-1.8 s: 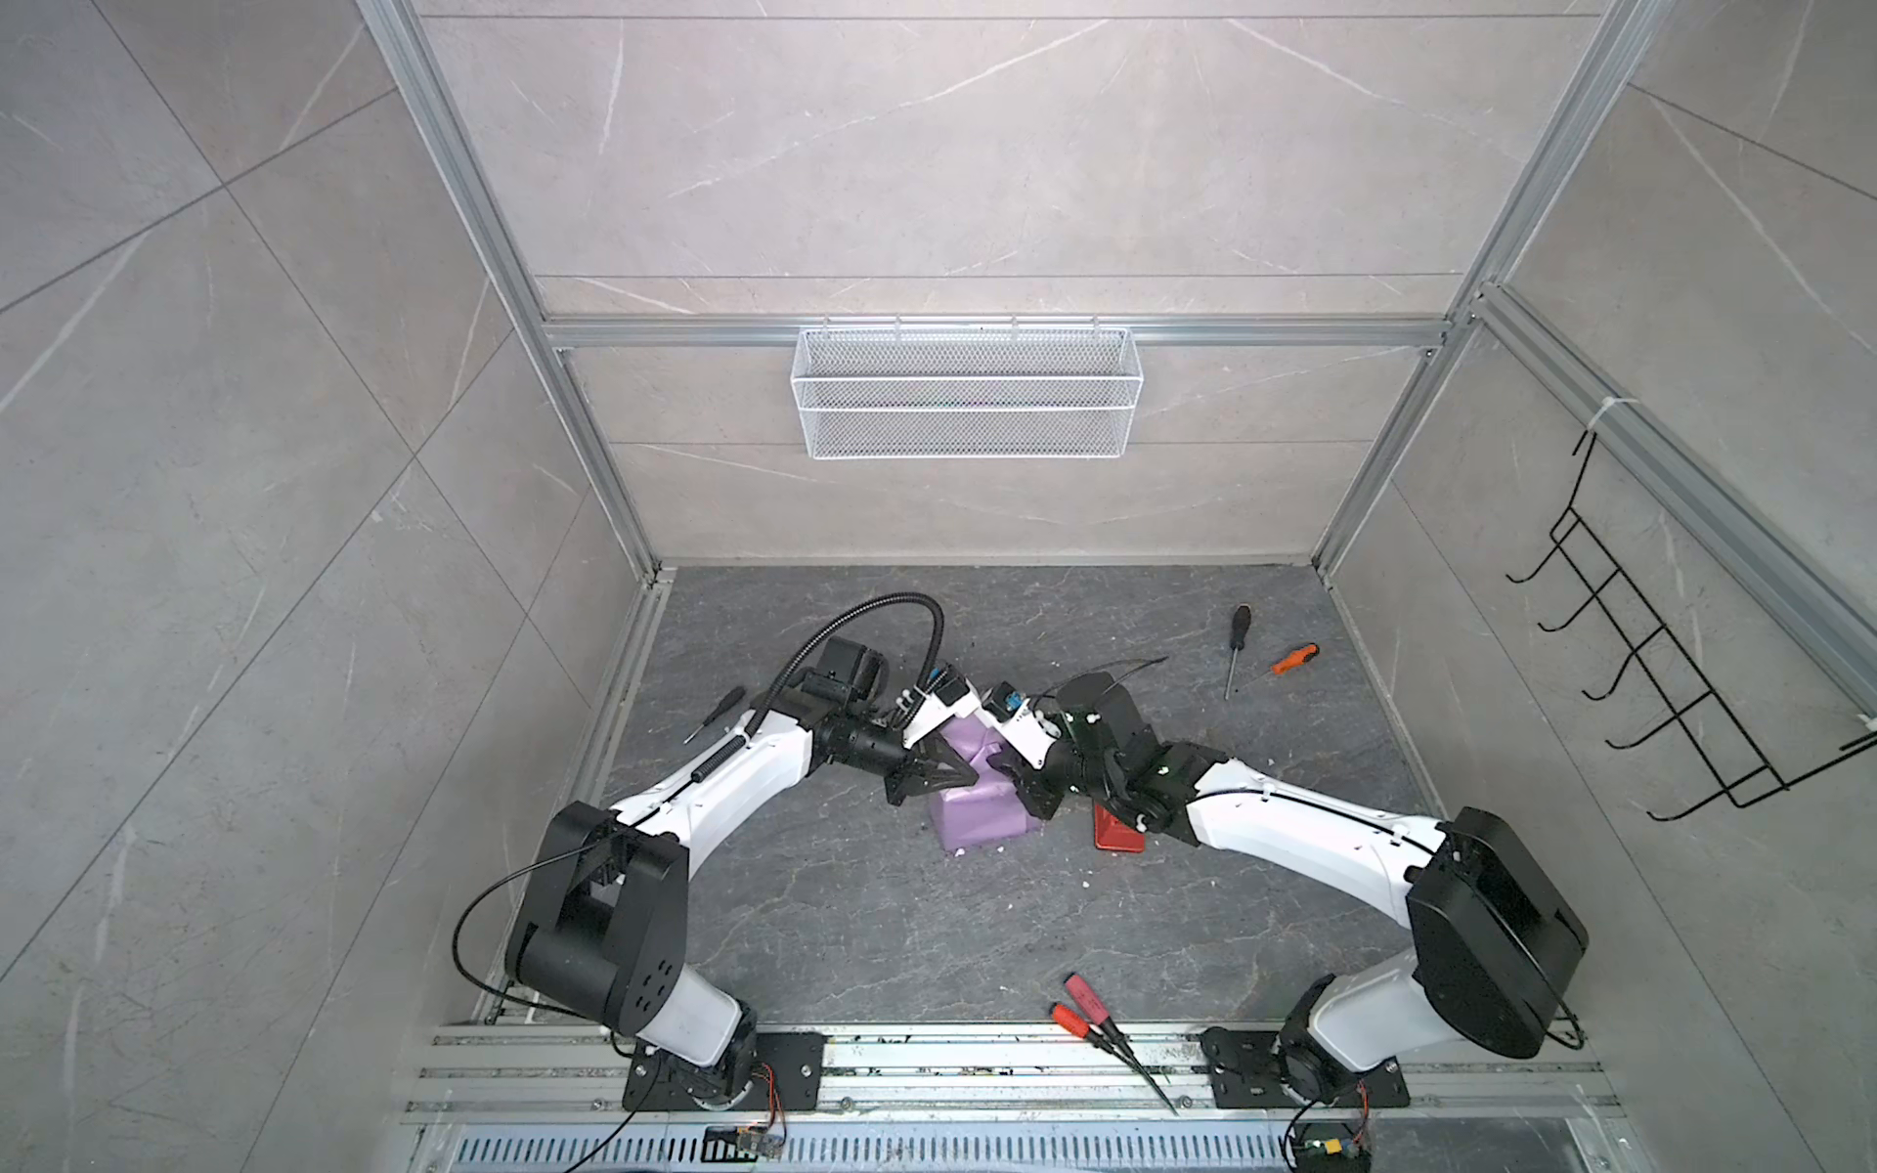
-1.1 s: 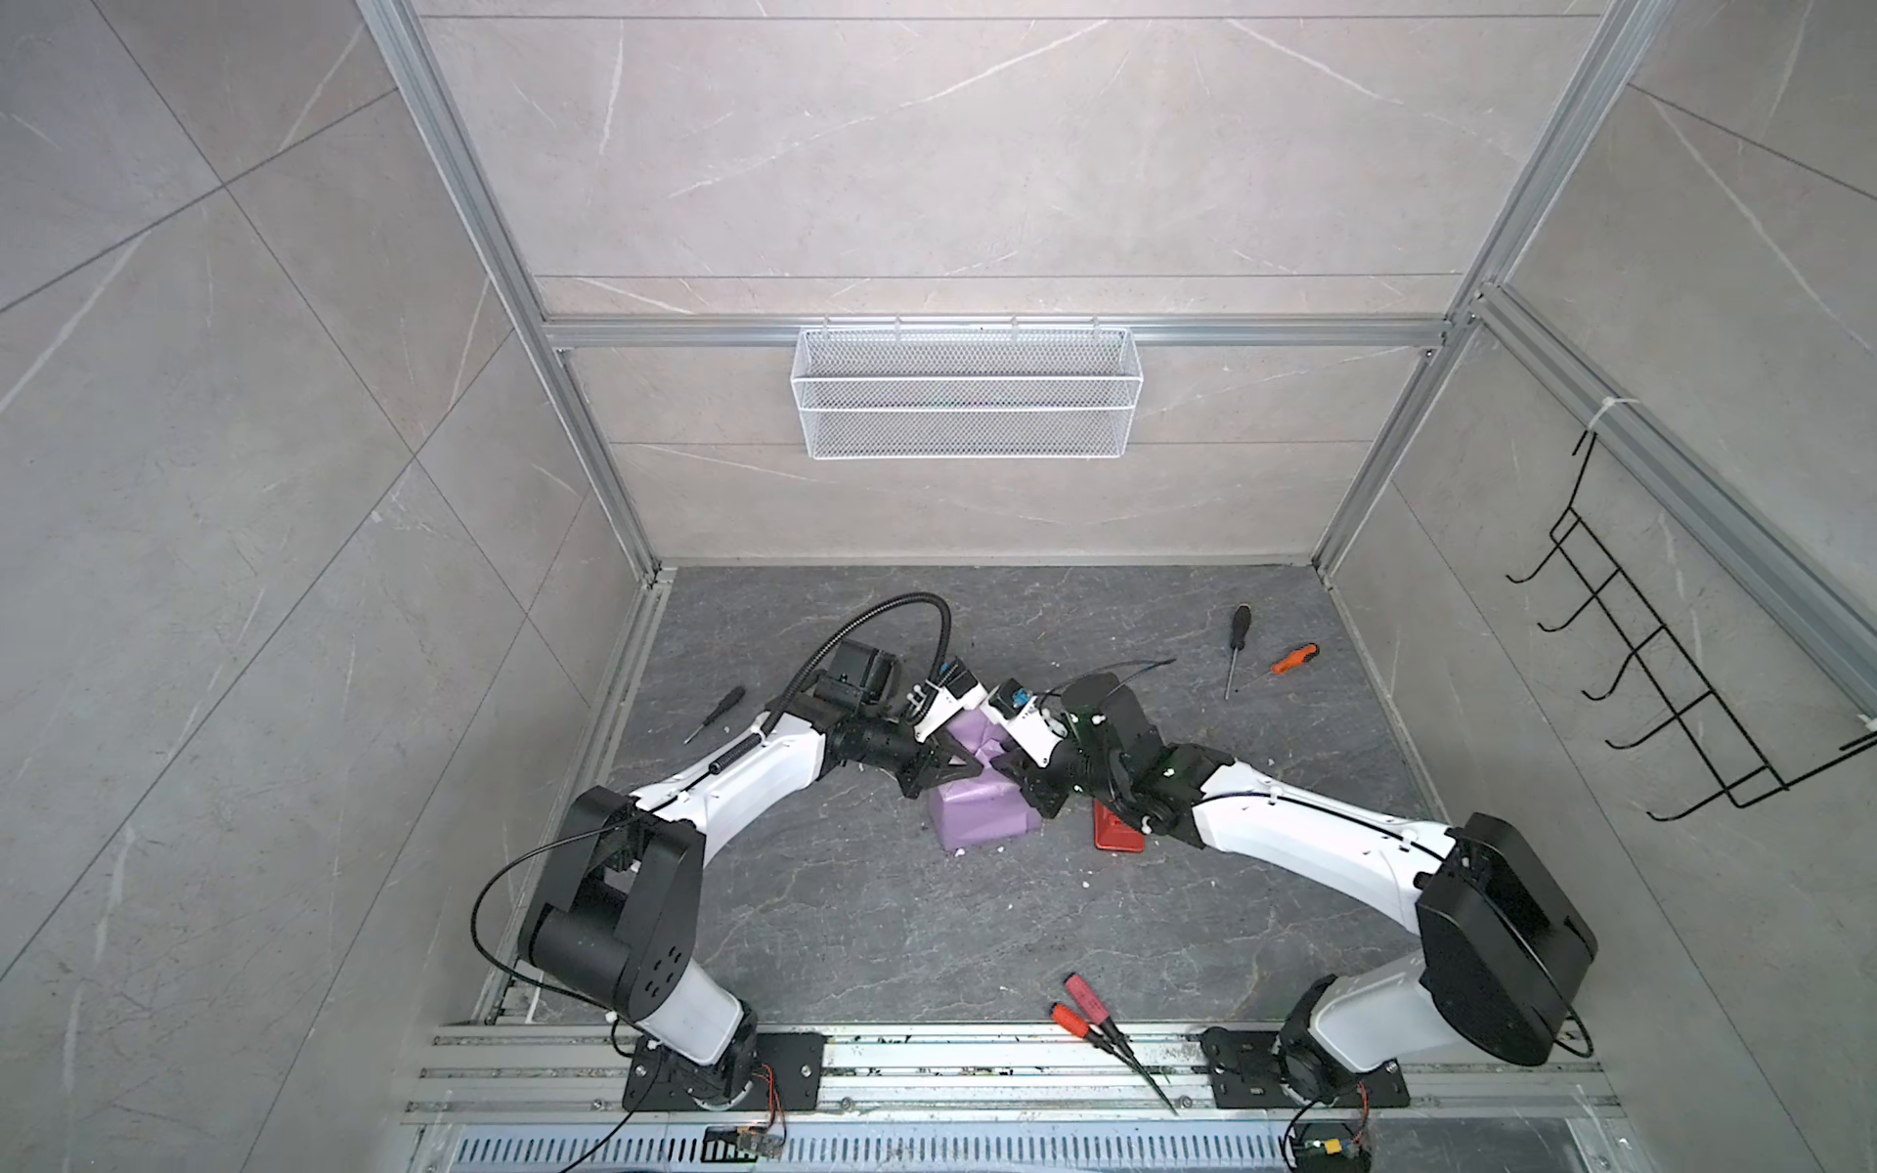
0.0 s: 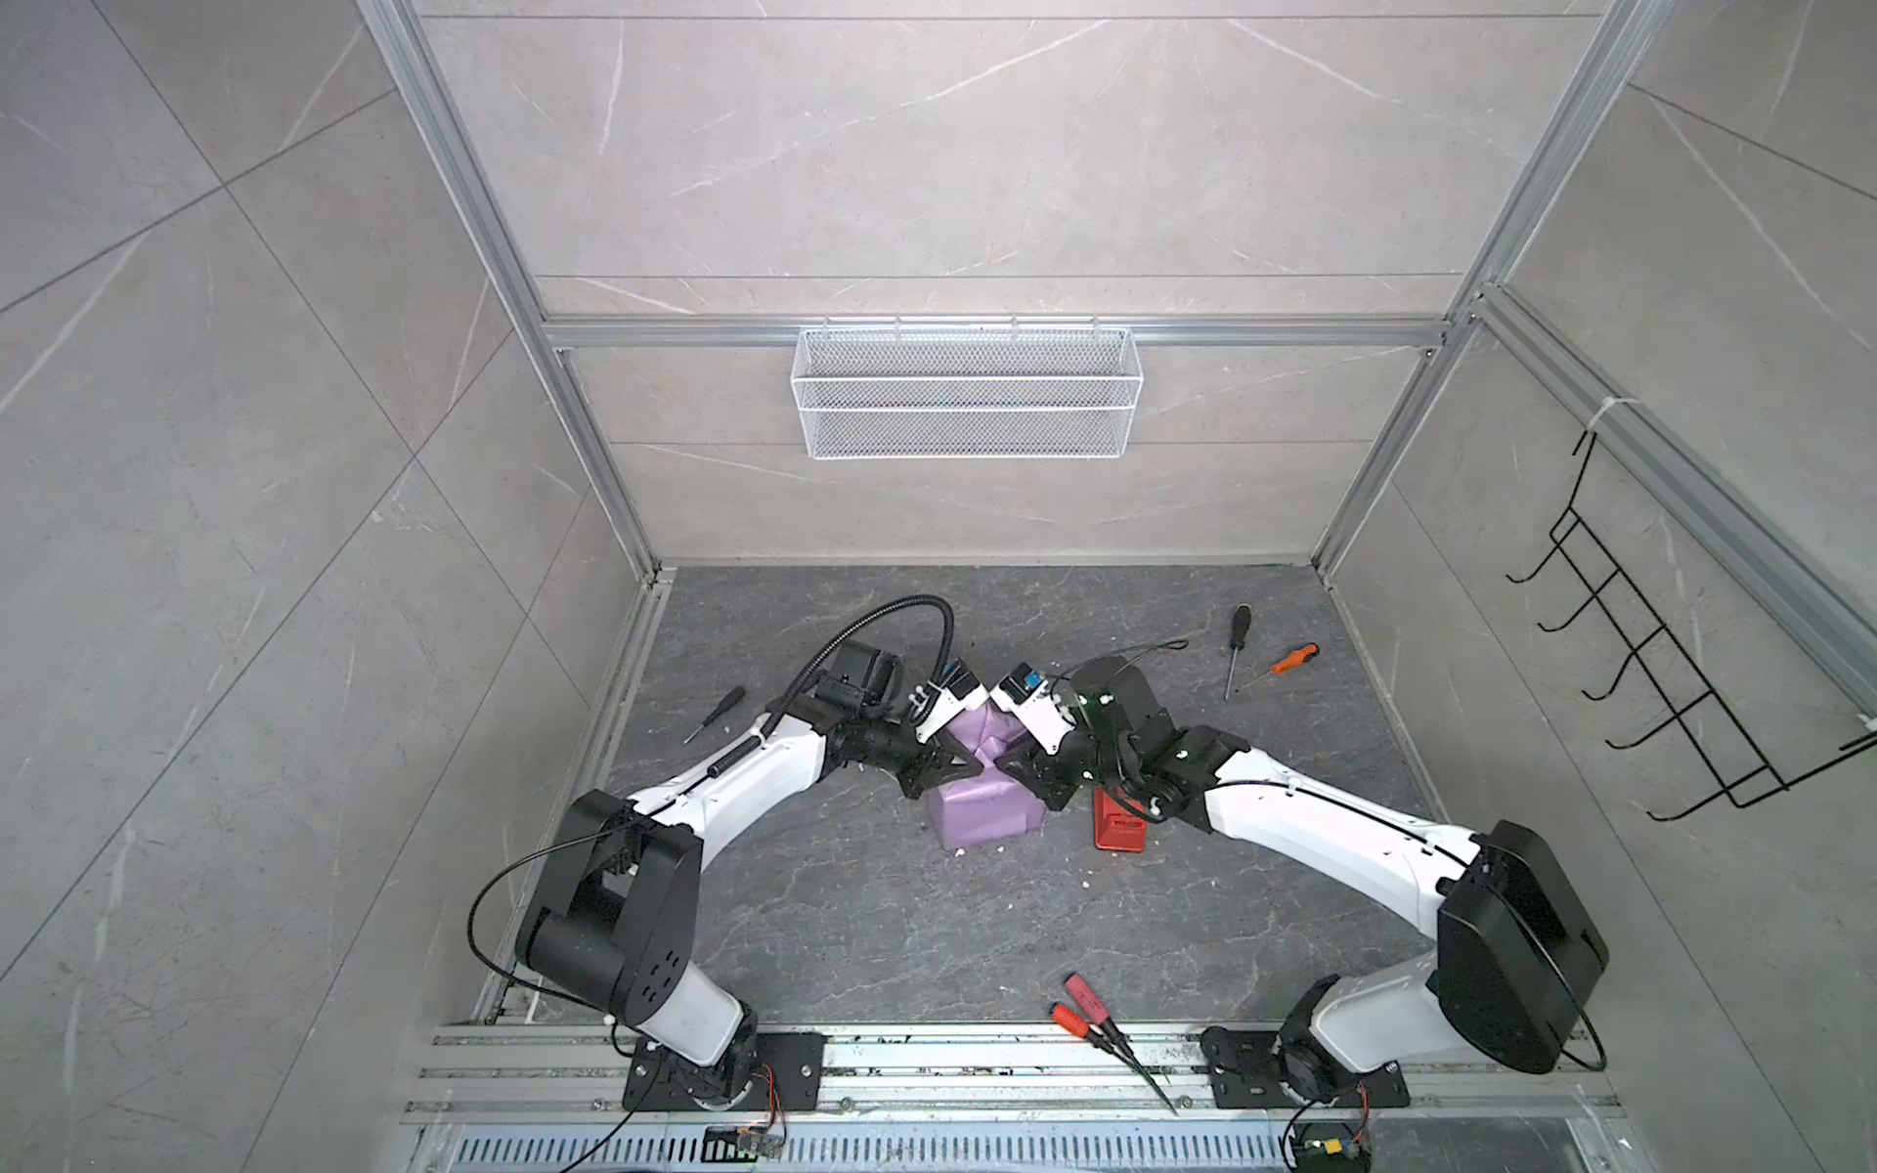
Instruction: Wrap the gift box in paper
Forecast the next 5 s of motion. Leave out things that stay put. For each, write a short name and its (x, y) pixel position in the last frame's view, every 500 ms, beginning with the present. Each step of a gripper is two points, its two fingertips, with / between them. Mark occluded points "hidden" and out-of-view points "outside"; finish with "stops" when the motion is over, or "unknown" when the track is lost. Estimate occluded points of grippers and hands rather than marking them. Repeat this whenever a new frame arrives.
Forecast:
robot's left gripper: (977, 768)/(978, 769) (977, 767)/(978, 769) (977, 767)/(977, 768) (977, 765)/(977, 767) (977, 766)/(977, 767) (976, 766)/(977, 767) (976, 766)/(977, 767) (976, 766)/(977, 767) (919, 668)/(925, 675) (955, 705)/(962, 709) (962, 743)/(971, 747)

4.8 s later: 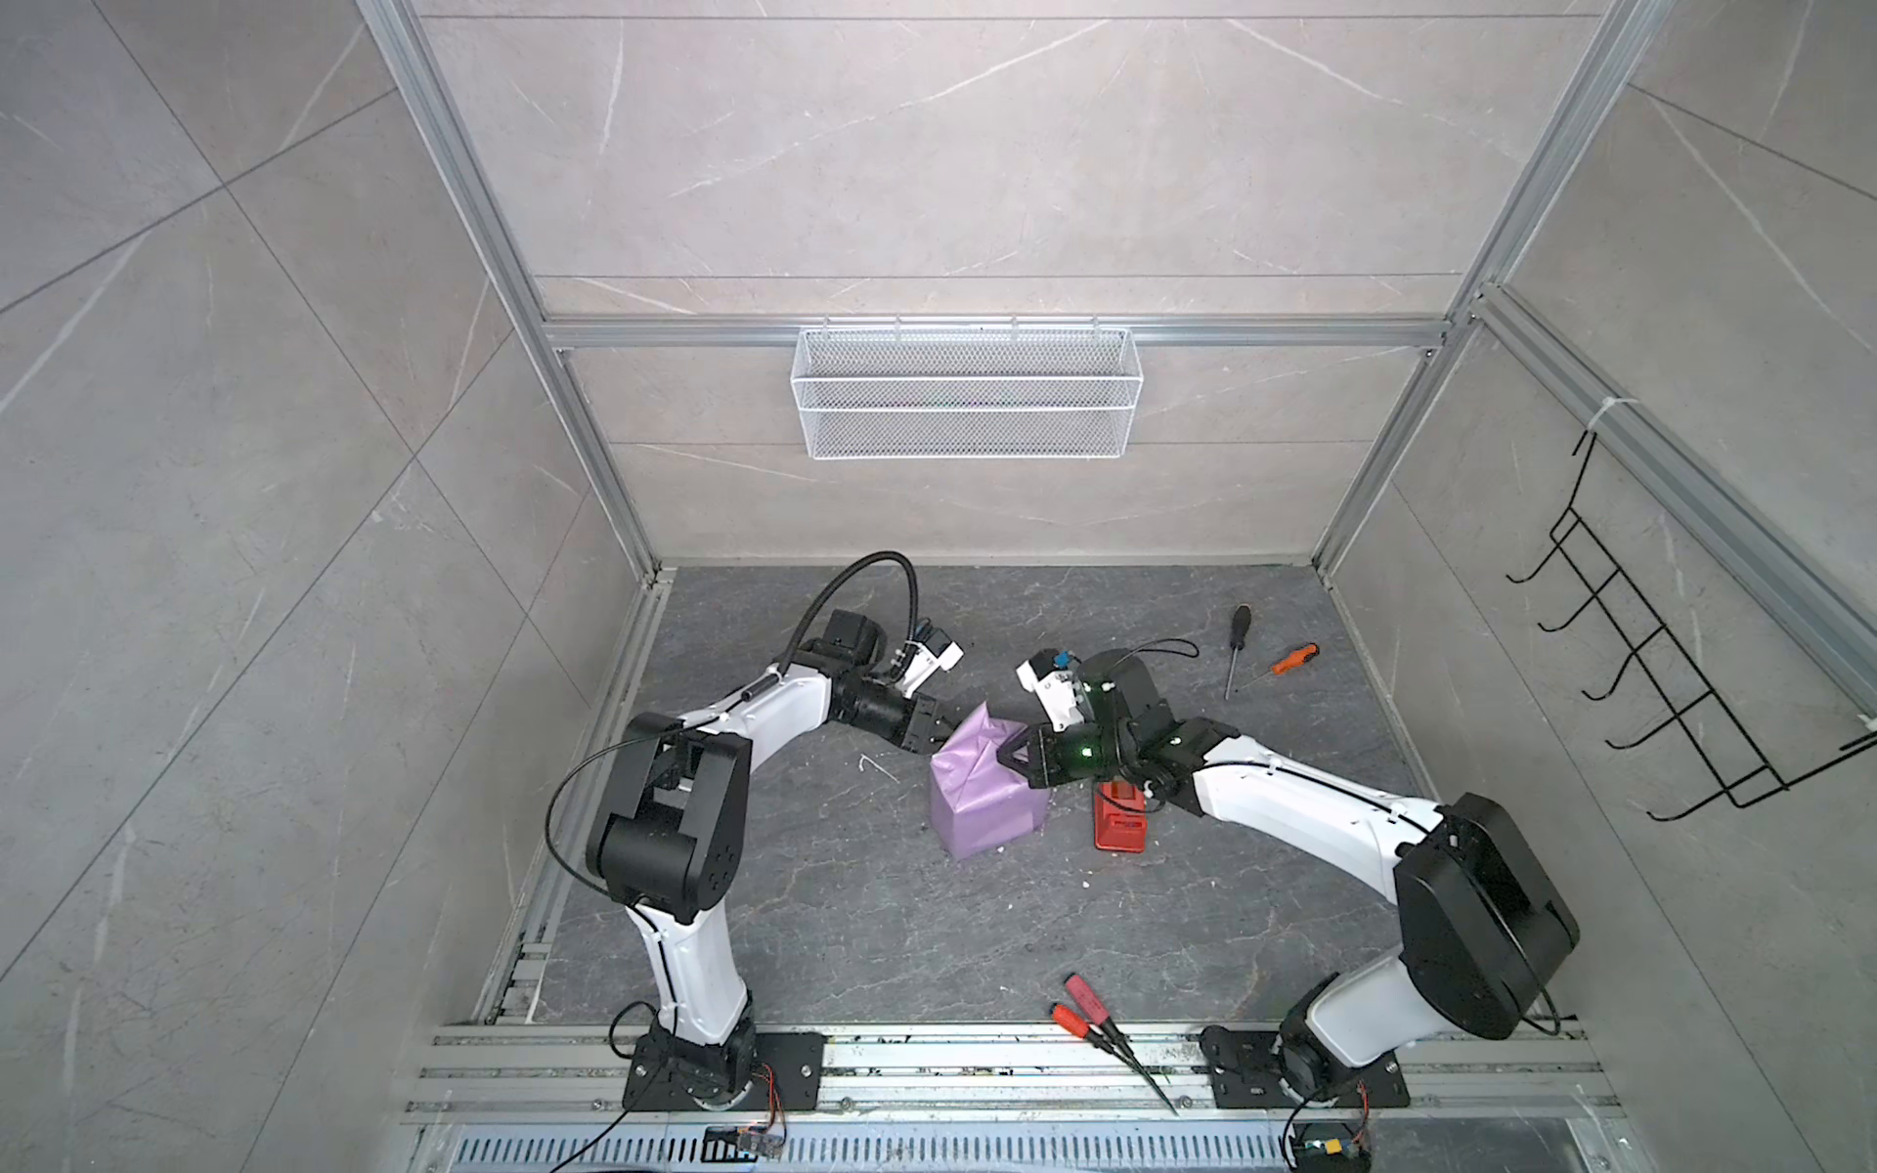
robot's left gripper: (967, 737)/(975, 741) (972, 753)/(979, 757) (964, 732)/(973, 736) (991, 751)/(998, 755) (990, 755)/(997, 762) (993, 755)/(999, 764) (1007, 752)/(1012, 757) (1009, 779)/(1011, 784) stops

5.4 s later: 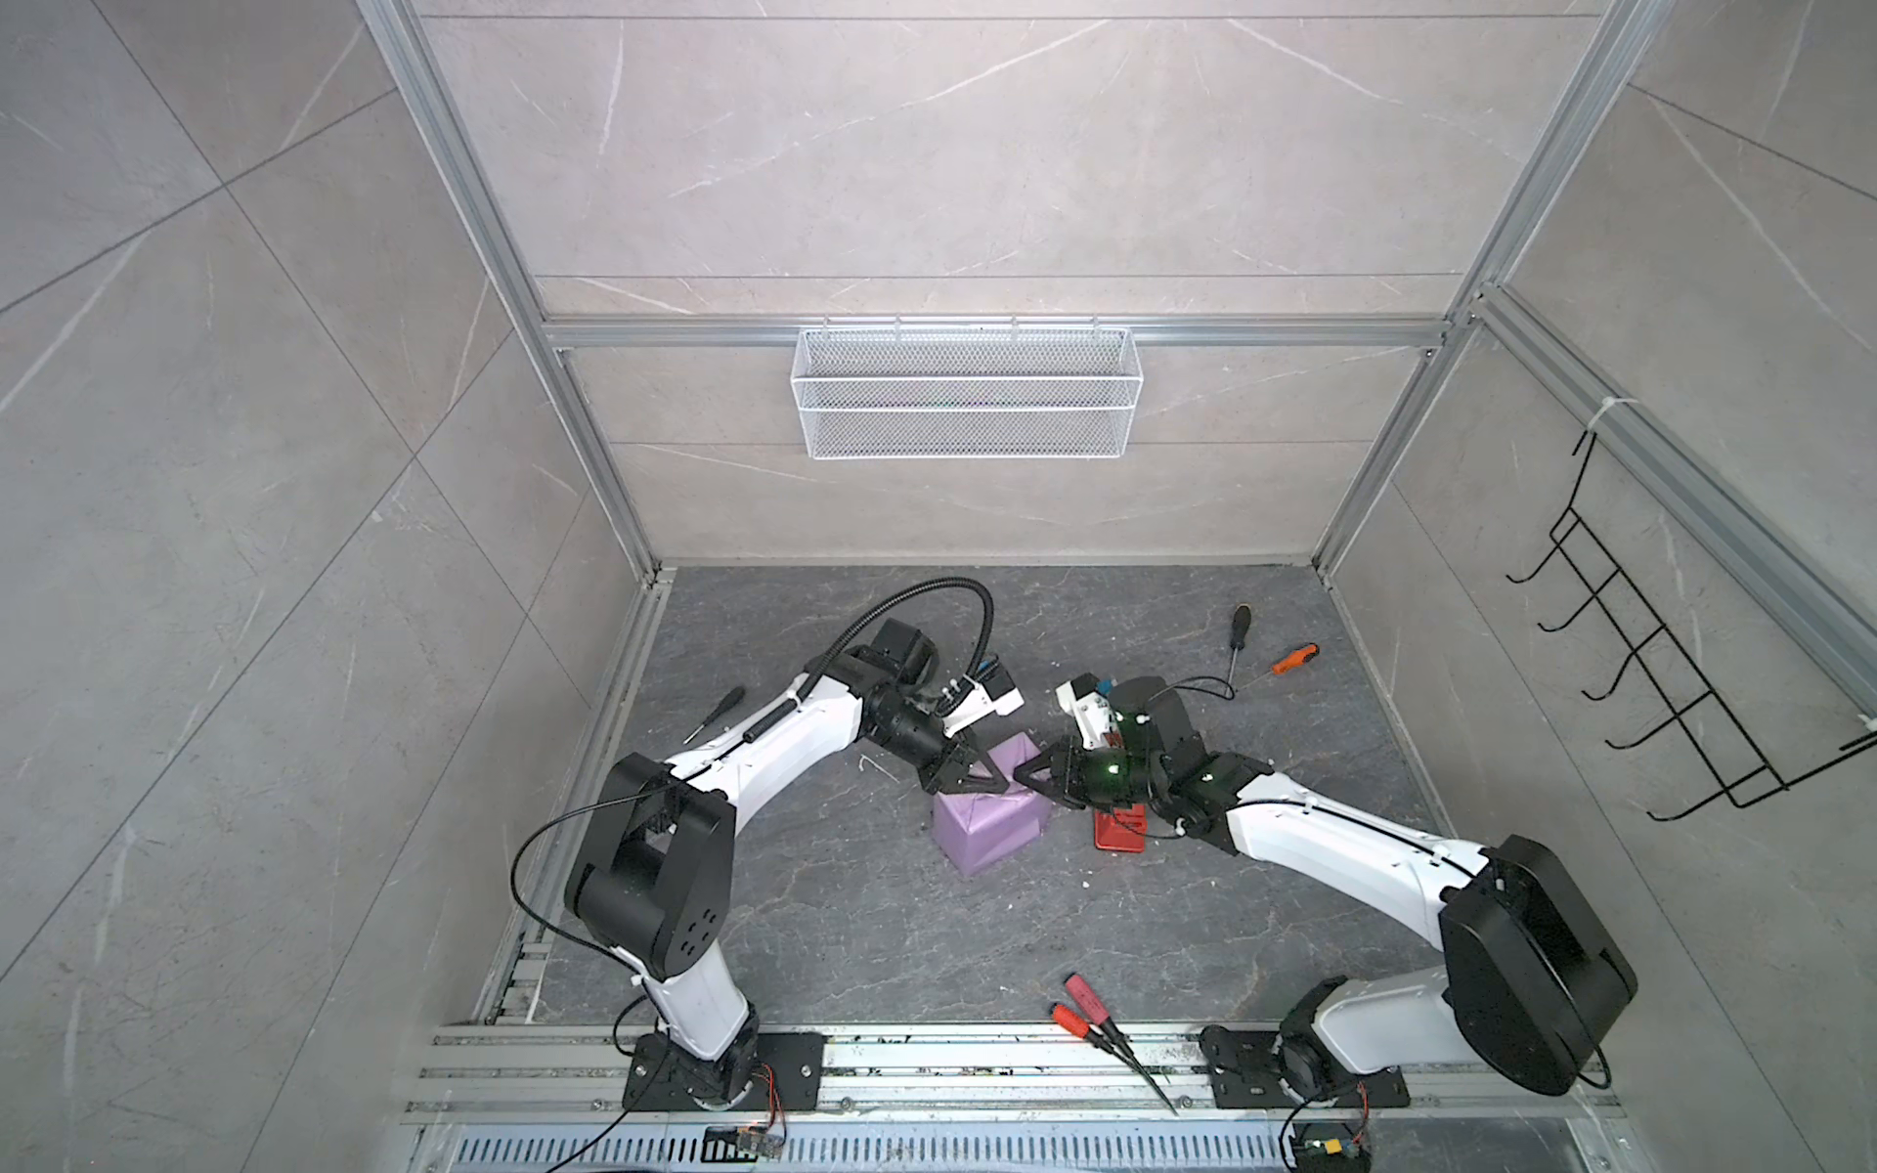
robot's right gripper: (1018, 777)/(1018, 777) (1019, 778)/(1020, 779) (1010, 771)/(1011, 771) (1026, 793)/(1026, 793) (1125, 755)/(1132, 761) (1127, 794)/(1138, 804) (1120, 805)/(1125, 811) (1116, 803)/(1117, 804) (1115, 756)/(1116, 757) (1124, 718)/(1124, 719) (1119, 750)/(1119, 751)

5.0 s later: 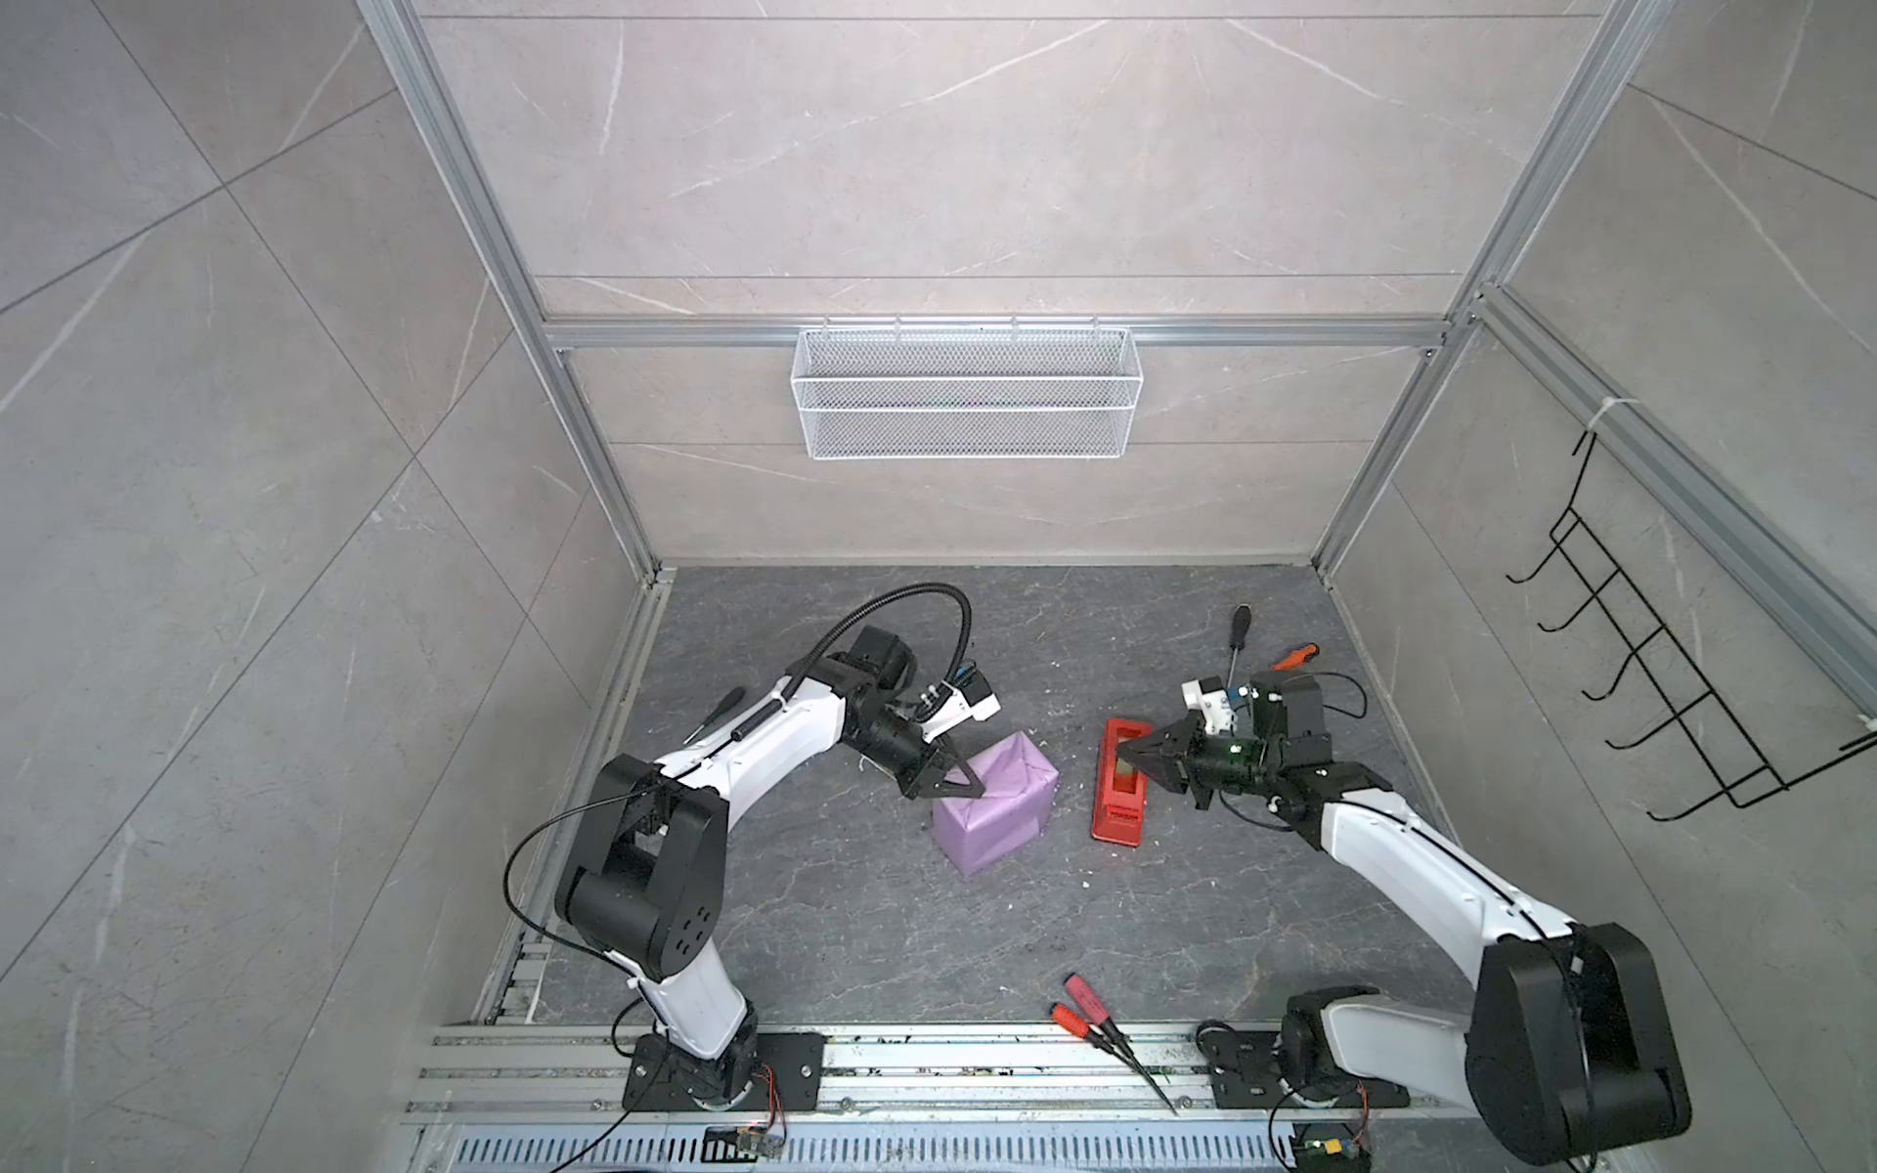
red tape dispenser: (1120, 780) (1118, 788) (1117, 789) (1117, 791) (1117, 792) (1117, 793) (1116, 804) (1116, 821) stops
robot's right gripper: (1119, 748)/(1119, 748) (1122, 715)/(1122, 716) (1113, 834)/(1114, 835) (1115, 867)/(1115, 868) (1103, 859)/(1104, 860) (1115, 872)/(1116, 872) (1106, 867)/(1107, 868) (1139, 884)/(1140, 885) (1190, 900)/(1191, 900) (1070, 766)/(1071, 766) (1000, 754)/(1000, 755)

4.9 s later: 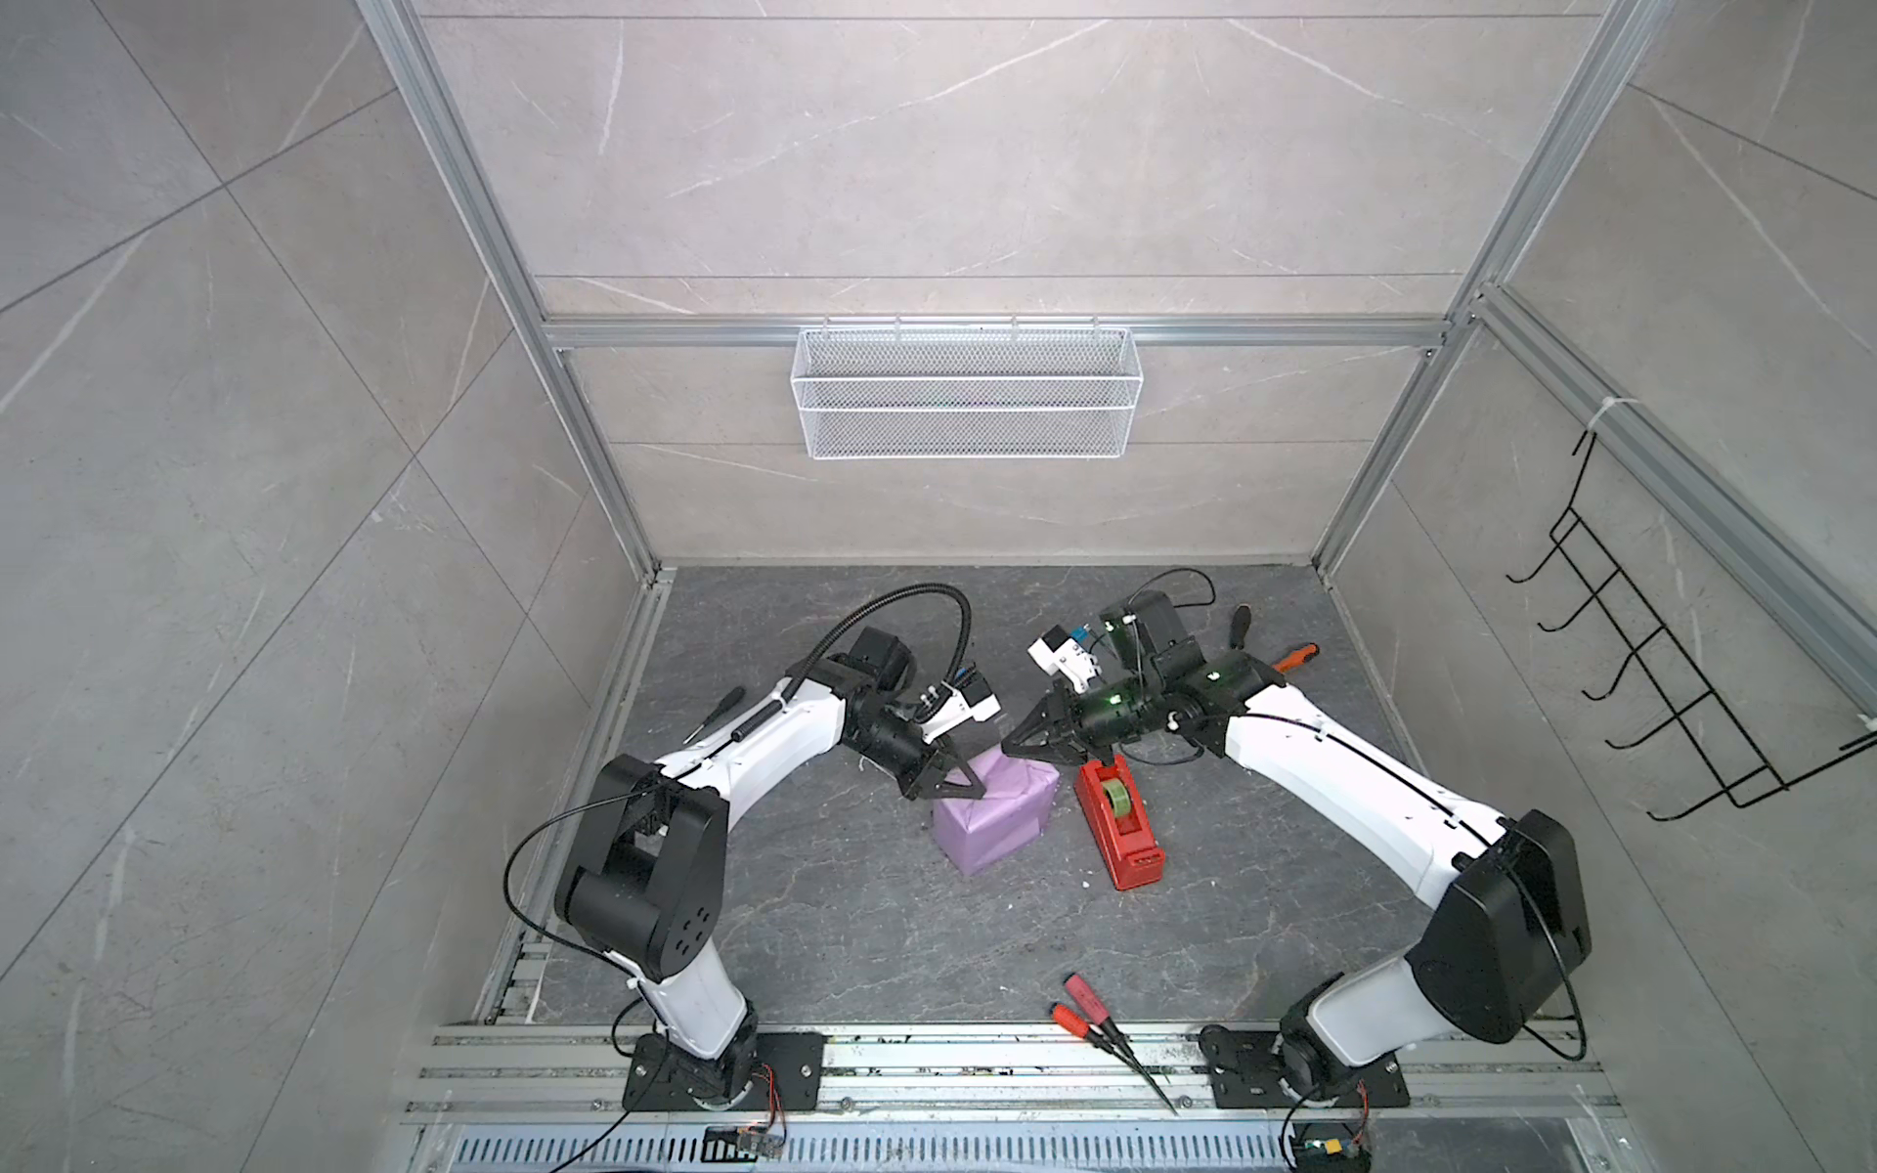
robot's right gripper: (1004, 748)/(1005, 749) (1002, 787)/(1003, 788) (1015, 807)/(1016, 807) (1015, 802)/(1015, 803) (1013, 793)/(1022, 801) (1013, 789)/(1024, 799) (1012, 790)/(1022, 799) (1020, 797)/(1021, 798) (1018, 788)/(1030, 803) (1030, 816)/(1046, 833) (1056, 726)/(1058, 727)

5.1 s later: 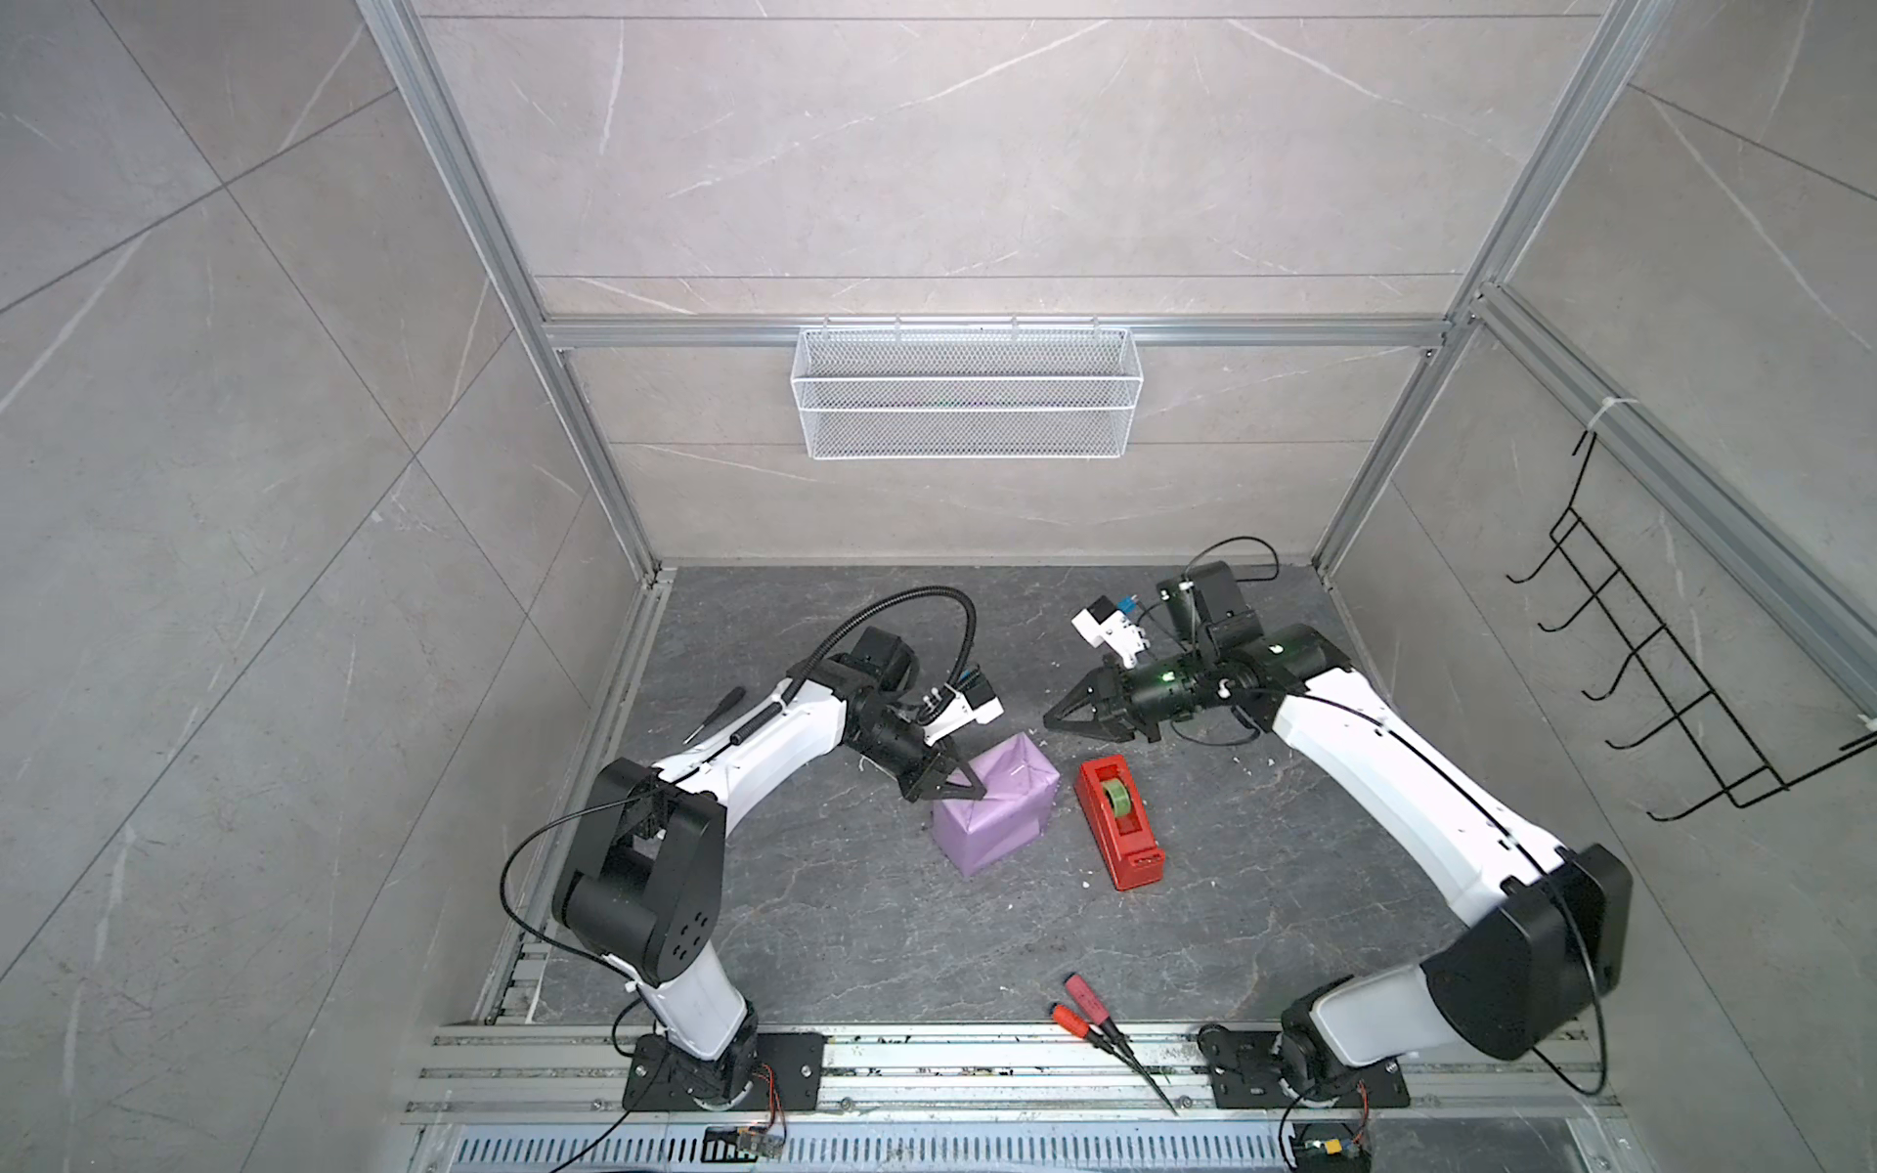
robot's right gripper: (1047, 723)/(1048, 723) (1027, 780)/(1028, 780) (1012, 777)/(1012, 777) (1017, 800)/(1017, 800) (1027, 795)/(1027, 796) (1031, 798)/(1032, 798) (1037, 806)/(1037, 807) (1031, 798)/(1031, 799) (1052, 798)/(1052, 799) (1032, 772)/(1033, 772) (1005, 753)/(1006, 753)

